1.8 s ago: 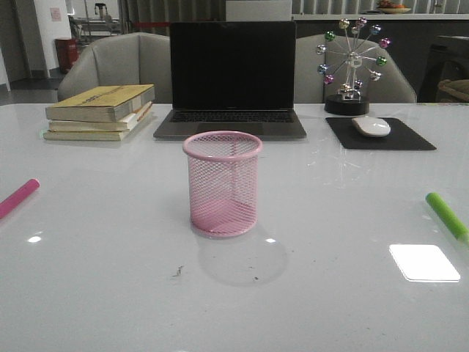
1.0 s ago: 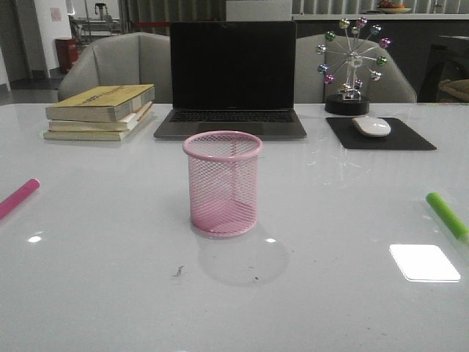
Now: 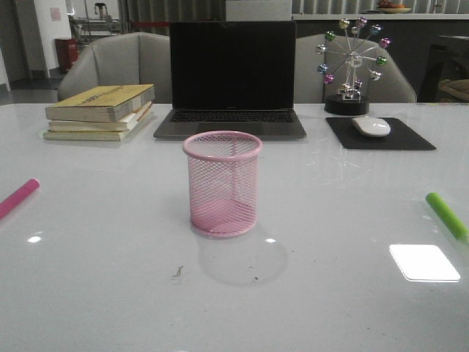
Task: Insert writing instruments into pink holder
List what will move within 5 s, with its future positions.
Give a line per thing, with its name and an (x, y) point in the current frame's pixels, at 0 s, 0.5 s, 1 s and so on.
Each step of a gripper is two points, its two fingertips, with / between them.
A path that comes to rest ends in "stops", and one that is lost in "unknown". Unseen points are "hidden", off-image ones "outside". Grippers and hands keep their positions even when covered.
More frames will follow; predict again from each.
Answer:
green marker: (453, 222) (453, 222) (453, 222) (453, 222) (455, 223) (398, 144) (341, 66) (263, 87) (234, 146) (221, 171) (221, 171)
robot's right gripper: outside outside outside (438, 191)/outside (434, 209)/outside (444, 205)/(467, 205) (324, 27)/(345, 27) (206, 47)/(227, 46) (208, 26)/(244, 26) (414, 2)/(454, 0) outside

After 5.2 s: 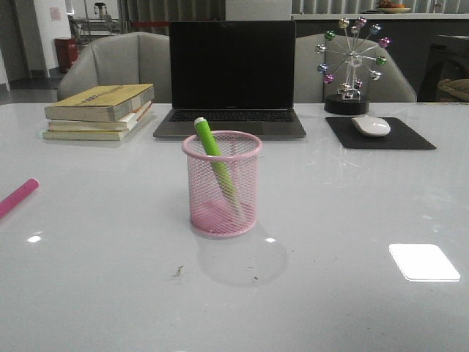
pink marker: (10, 203) (8, 203) (7, 203) (6, 203) (14, 150) (108, 32) (192, 75) (221, 90) (237, 76) (241, 122) (232, 158)
robot's left gripper: outside outside/(13, 190) (4, 191)/(38, 193) (13, 191)/(28, 192) (28, 139)/(42, 138) outside (222, 41)/(237, 41) (237, 52)/(251, 53) (243, 24)/(258, 24) (246, 71)/(261, 72) (238, 78)/(272, 82)

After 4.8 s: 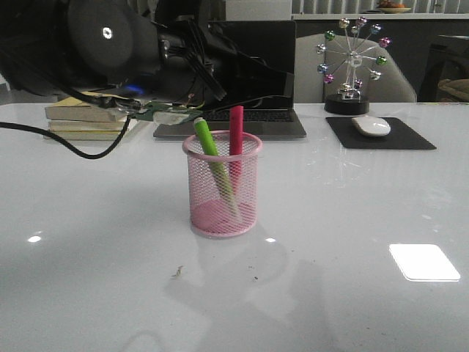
pink marker: (235, 156) (227, 161) stops
robot's left gripper: (237, 90)/(266, 93) (196, 18)/(233, 19) outside outside outside outside outside outside stops

